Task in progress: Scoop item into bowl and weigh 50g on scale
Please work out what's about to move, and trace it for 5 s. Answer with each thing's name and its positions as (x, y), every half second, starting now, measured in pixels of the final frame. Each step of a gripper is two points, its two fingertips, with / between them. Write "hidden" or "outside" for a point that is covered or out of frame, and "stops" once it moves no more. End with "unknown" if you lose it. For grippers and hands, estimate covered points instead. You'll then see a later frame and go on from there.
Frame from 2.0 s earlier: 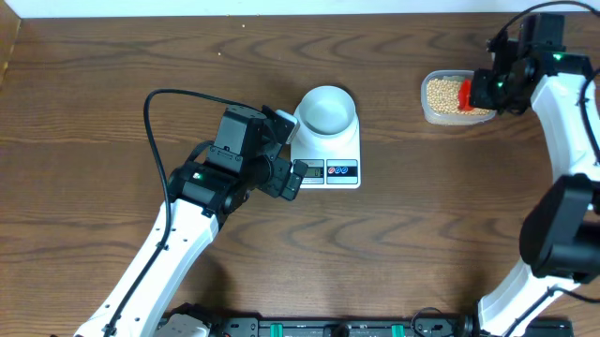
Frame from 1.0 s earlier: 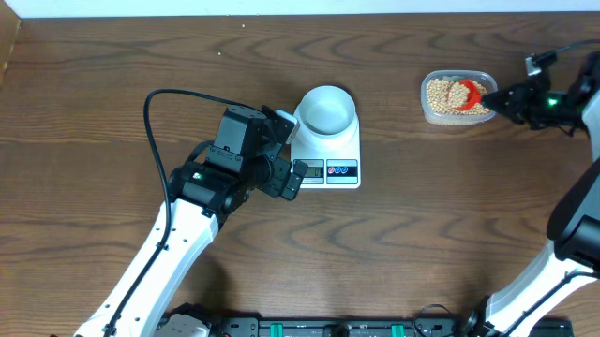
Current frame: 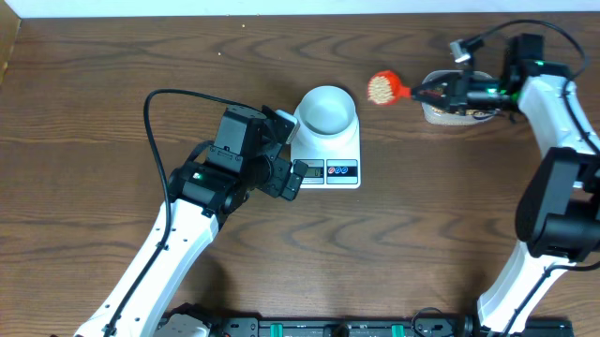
red measuring scoop: (391, 89) (368, 95) (344, 102) (326, 105) (329, 93) (332, 80) (392, 69) (474, 76) (478, 85) (463, 94) (464, 94)
robot's right gripper: (410, 92)/(410, 92) (362, 100)/(362, 100) (346, 106)/(346, 106) (334, 109)/(334, 109) (334, 103)/(334, 103) (339, 90)/(339, 90) (400, 75)/(400, 75) (490, 81)/(490, 81) (477, 100)/(477, 100) (456, 99)/(456, 99) (476, 96)/(476, 96)

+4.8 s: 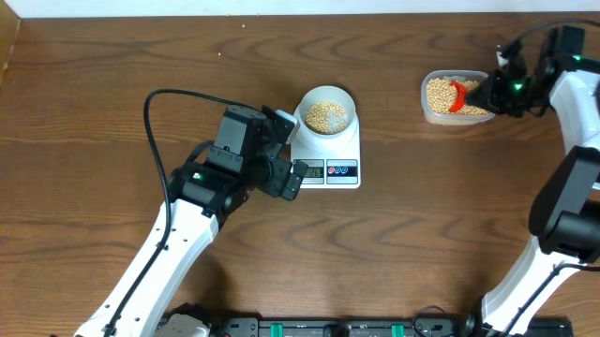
red measuring scoop: (460, 96) (469, 91) (462, 86) (394, 88) (352, 96) (342, 97) stops
robot's right gripper: (470, 97)/(470, 97) (483, 95)/(483, 95) (486, 87)/(486, 87) (410, 87)/(410, 87) (363, 101)/(363, 101) (349, 101)/(349, 101) (351, 96)/(351, 96) (352, 98)/(352, 98) (350, 100)/(350, 100) stops

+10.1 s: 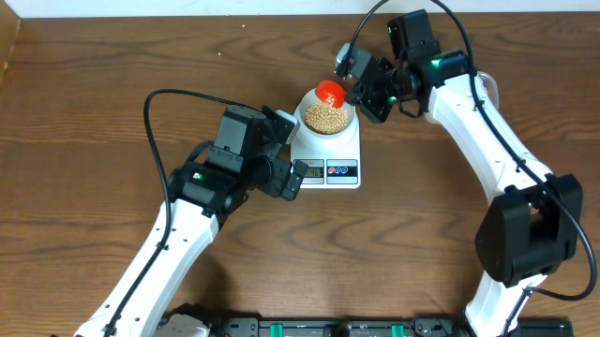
red measuring scoop: (337, 95) (335, 95) (334, 95) (334, 95) (357, 81) (421, 74) (471, 86) (482, 89) (481, 88) (480, 89) (461, 103)
robot's right gripper: (349, 99)/(349, 99) (346, 100)/(346, 100) (346, 100)/(346, 100) (346, 100)/(346, 100) (360, 90)/(360, 90) (447, 76)/(447, 76) (489, 91)/(489, 91) (480, 86)/(480, 86) (474, 86)/(474, 86) (489, 82)/(489, 82) (458, 94)/(460, 98)

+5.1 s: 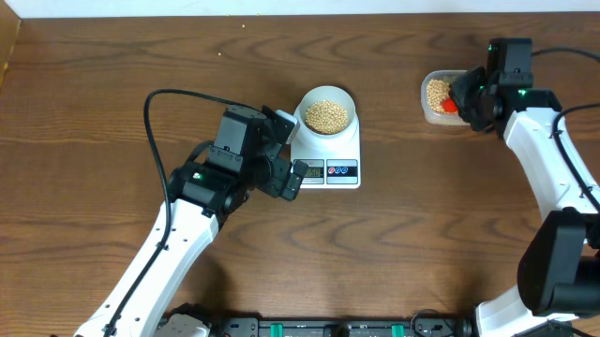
robot's left gripper: (265, 145)/(306, 169) (266, 145)/(306, 169) (266, 145)/(306, 169) (266, 145)/(306, 169) (266, 145)/(306, 169) (266, 145)/(306, 169) (265, 145)/(306, 169) (265, 145)/(306, 169) (266, 145)/(306, 169) (256, 145)/(298, 170) (212, 148)/(262, 168)
robot's right gripper: (455, 91)/(460, 101) (438, 93)/(463, 129) (442, 132)/(490, 141) (458, 215)/(514, 220) (453, 183)/(510, 174) (429, 197)/(480, 182) stops

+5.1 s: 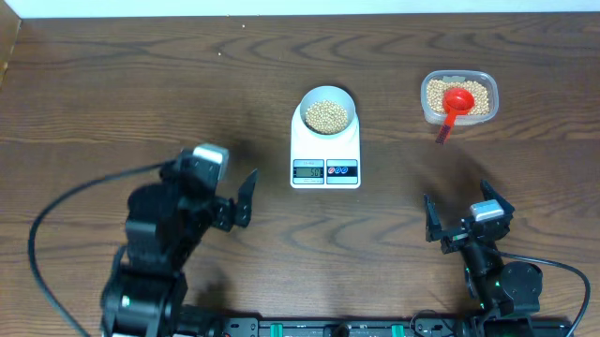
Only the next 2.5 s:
robot's left gripper: (205, 153)/(255, 172) (176, 172)/(228, 180) (179, 185)/(229, 190) stops

